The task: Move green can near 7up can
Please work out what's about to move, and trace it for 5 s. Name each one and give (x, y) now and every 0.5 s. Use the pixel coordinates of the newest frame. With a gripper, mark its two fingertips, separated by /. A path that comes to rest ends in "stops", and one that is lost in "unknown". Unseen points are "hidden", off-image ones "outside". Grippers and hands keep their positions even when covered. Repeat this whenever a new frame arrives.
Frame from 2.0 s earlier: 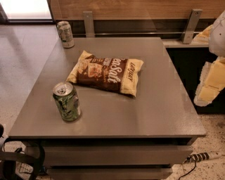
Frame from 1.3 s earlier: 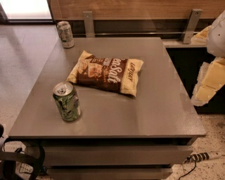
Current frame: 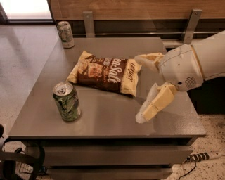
green soda can: (67, 102) (67, 102) (67, 102) (67, 102) (67, 102) (67, 102) (67, 102) (66, 102) (64, 102) (63, 104) (73, 92)
robot gripper: (140, 120)/(136, 58) (123, 121)/(124, 59) (106, 123)/(113, 60) (90, 125)/(102, 62) (77, 127)/(93, 66) (64, 128)/(84, 71) (53, 129)/(75, 77) (50, 121)/(69, 82) (47, 113)/(63, 88) (46, 114)/(62, 89) (56, 101)/(72, 78)

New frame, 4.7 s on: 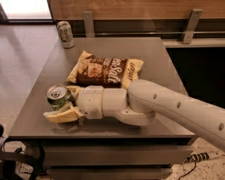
green soda can: (62, 104) (78, 86) (95, 65) (107, 46) (107, 34) (95, 27) (91, 24) (89, 23) (88, 25) (86, 31) (84, 36)
robot gripper: (45, 115)/(62, 89) (61, 94)/(77, 73) (79, 70)/(93, 53) (92, 49)/(103, 36) (94, 37)/(104, 25) (83, 30)/(93, 19) (78, 26)/(88, 16) (76, 25)/(87, 16) (76, 26)/(86, 18) (74, 31)/(85, 23) (73, 36)/(83, 29)

